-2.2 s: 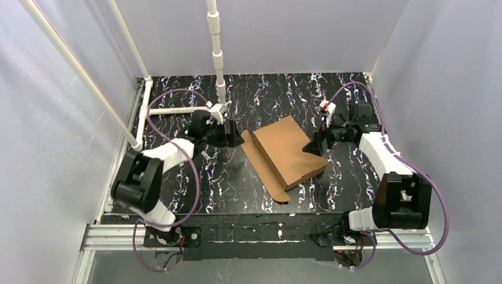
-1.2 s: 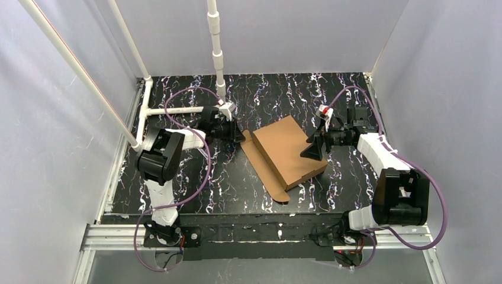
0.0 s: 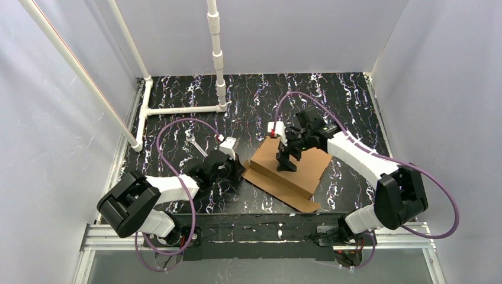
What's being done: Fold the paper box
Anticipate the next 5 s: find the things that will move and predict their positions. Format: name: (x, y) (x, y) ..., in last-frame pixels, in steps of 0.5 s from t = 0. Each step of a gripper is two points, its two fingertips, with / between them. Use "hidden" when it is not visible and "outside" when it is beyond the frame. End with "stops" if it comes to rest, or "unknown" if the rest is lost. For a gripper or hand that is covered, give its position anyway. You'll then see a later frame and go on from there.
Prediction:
robot's right gripper: (277, 168)/(279, 149) (266, 171)/(269, 153) (265, 168)/(269, 154) (265, 166)/(268, 155) (265, 166)/(269, 155) (265, 167)/(269, 155) (271, 157)/(277, 141) (279, 124)/(293, 121) (275, 127)/(287, 125) (276, 130)/(285, 129) (277, 131)/(286, 129)

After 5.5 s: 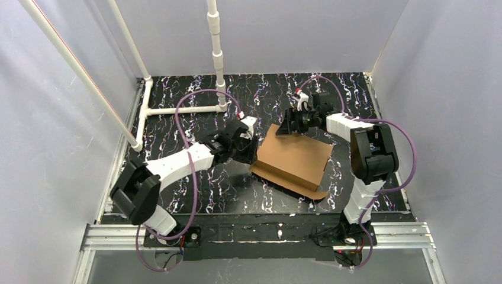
brown cardboard box: (292, 161) (292, 161) (292, 161) (292, 161) (292, 161) (292, 161) (292, 161) (292, 161) (289, 156) (284, 152) (282, 152)
robot's left gripper: (248, 156)/(256, 158) (222, 172)/(241, 171) (236, 181)/(249, 178) (255, 184)/(267, 182) (265, 180)/(274, 178) (265, 178)/(273, 175) (276, 176)/(283, 172) (278, 172)/(285, 168) (266, 158)/(273, 153) (253, 156)/(264, 156) (249, 173)/(259, 180)
robot's right gripper: (277, 132)/(288, 131) (292, 126)/(304, 118) (317, 144)/(332, 136) (321, 145)/(335, 137) (319, 146)/(333, 139) (318, 146)/(331, 139) (319, 147)/(331, 143) (318, 151)/(326, 149) (313, 153)/(321, 151) (312, 153)/(323, 150) (315, 152)/(327, 144)

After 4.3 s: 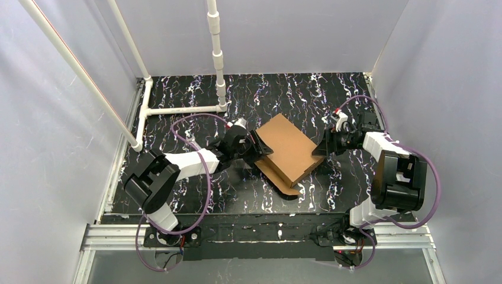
robot's left gripper: (265, 156)/(272, 151) (246, 157)/(260, 161) (258, 184)/(268, 196) (278, 189)/(285, 211) (291, 193)/(293, 205) (292, 189)/(294, 198) (296, 190)/(298, 197) (296, 191)/(297, 195) (296, 192)/(296, 196) (295, 191)/(296, 194) (295, 190)/(295, 191)

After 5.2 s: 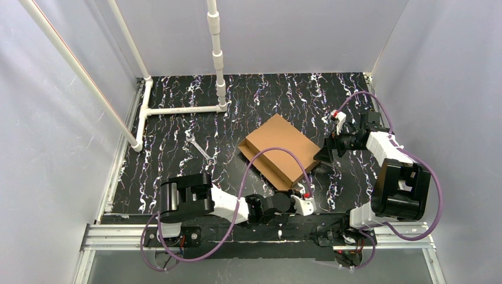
robot's left gripper: (295, 190)/(295, 191) (291, 190)/(291, 191) (288, 191)/(289, 191) (284, 190)/(285, 190) (282, 190)/(282, 190) (280, 186)/(280, 187) stops
robot's right gripper: (314, 157)/(323, 148) (311, 156)/(319, 150) (309, 156)/(317, 155) stops

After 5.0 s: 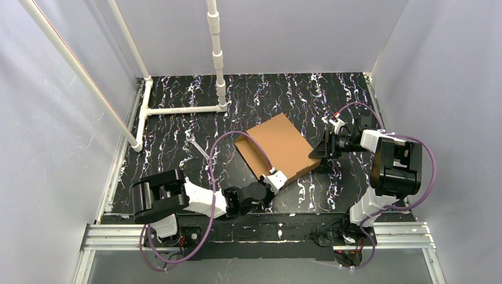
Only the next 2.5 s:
robot's left gripper: (278, 185)/(278, 186) (280, 182)/(280, 183) (280, 180)/(281, 180) (276, 172)/(286, 180) (232, 178)/(249, 173) (245, 177)/(258, 170)
robot's right gripper: (310, 155)/(317, 156) (310, 155)/(317, 156) (310, 154)/(317, 155) (309, 155)/(317, 155) (310, 152)/(320, 150) (306, 148)/(316, 145)

